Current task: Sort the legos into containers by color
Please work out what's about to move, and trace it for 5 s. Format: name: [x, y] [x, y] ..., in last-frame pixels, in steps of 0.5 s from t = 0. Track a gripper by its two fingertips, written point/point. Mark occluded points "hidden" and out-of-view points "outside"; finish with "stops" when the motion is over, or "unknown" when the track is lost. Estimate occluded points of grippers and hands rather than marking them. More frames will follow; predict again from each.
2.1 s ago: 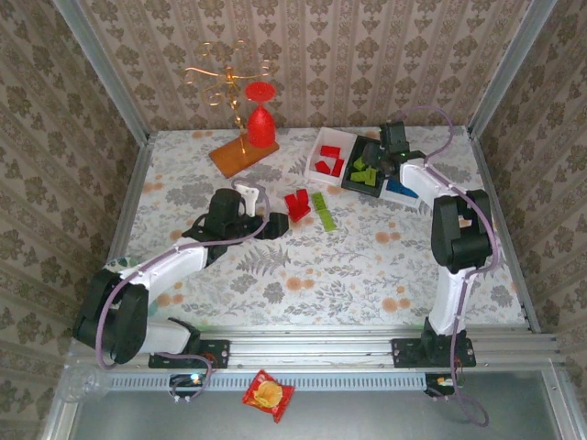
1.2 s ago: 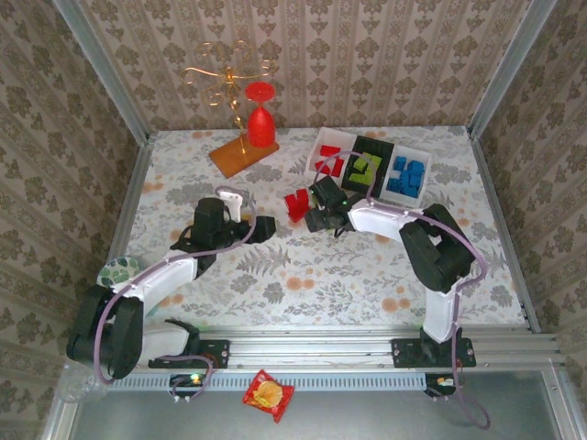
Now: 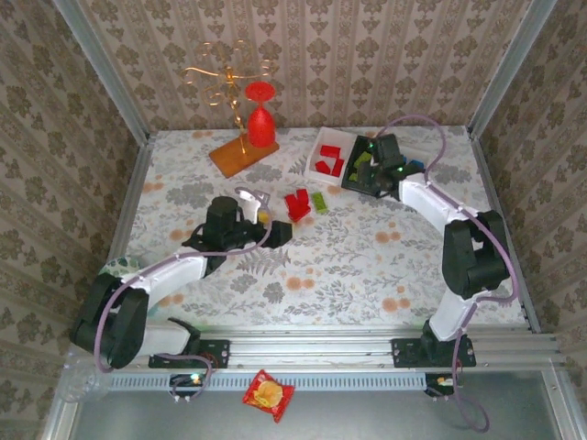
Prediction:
green lego brick: [318, 202] [318, 202] [318, 202] hidden hidden [362, 157] hidden [373, 161] stops
red lego brick: [300, 213] [300, 213] [300, 213] [300, 213] [300, 213] [300, 213] [300, 213] [300, 213] [301, 213] [305, 210] [320, 179]
robot's left gripper: [273, 217]/[293, 226] [284, 219]/[305, 229] [252, 217]/[275, 216] [248, 218]/[271, 217] [247, 219]/[271, 219] [264, 213]/[288, 215] [290, 193]/[313, 200] [279, 205]/[302, 213] [286, 215]/[304, 224] [299, 214]/[308, 221] [314, 187]/[321, 192]
robot's right gripper: [363, 174]/[372, 175] [363, 150]/[383, 155] [310, 210]/[333, 204] [313, 209]/[332, 204] [318, 207]/[331, 205] [343, 188]/[352, 188] [363, 157]/[376, 160] [356, 185]/[378, 186] [355, 200]/[378, 200] [359, 199]/[381, 200] [349, 208]/[371, 207]

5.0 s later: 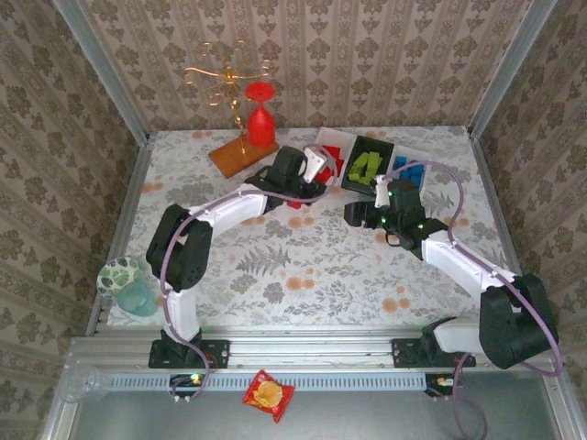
red lego brick: [321, 177] hidden hidden [325, 159] [325, 159] [325, 159] [325, 159] hidden hidden hidden [325, 159]
red lego brick: [294, 201] [294, 201] [294, 201] [294, 201] hidden hidden [298, 189] hidden [338, 156] stops
robot's left gripper: [315, 182]/[322, 187] [324, 157]/[332, 162] [324, 151]/[338, 157] [296, 173]/[317, 183] [282, 200]/[303, 210] [292, 201]/[302, 206] [295, 188]/[304, 192] [320, 162]/[329, 166] [325, 153]/[339, 161] [297, 174]/[318, 184] [290, 194]/[311, 205]
robot's right gripper: [347, 209]/[368, 207] [342, 202]/[369, 200] [344, 186]/[374, 183] [351, 185]/[383, 182] [339, 199]/[369, 193] [337, 204]/[367, 199] [344, 201]/[376, 197] [352, 198]/[384, 196] [352, 198]/[385, 197] [352, 205]/[384, 203] [350, 207]/[381, 205]

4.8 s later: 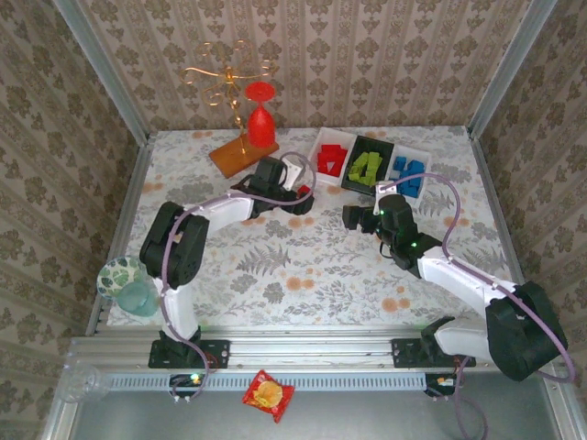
red lego brick: [305, 193] [305, 193] hidden [313, 169] [321, 168] [328, 168] stops
robot's left gripper: [287, 190]/[309, 200] [296, 190]/[313, 198] [301, 192]/[311, 197] [312, 162]/[323, 166] [324, 152]/[336, 156] [316, 155]/[334, 162] [243, 169]/[273, 177] [183, 196]/[218, 200] [178, 207]/[211, 211] [163, 211]/[196, 209] [173, 205]/[206, 204]
robot's right gripper: [350, 207]/[381, 205] [350, 207]/[381, 205] [350, 207]/[381, 205] [349, 208]/[380, 207] [350, 207]/[381, 207] [354, 204]/[386, 204] [389, 185]/[425, 189] [421, 199]/[457, 209] [407, 207]/[441, 211] [395, 203]/[428, 204] [396, 204]/[428, 205]

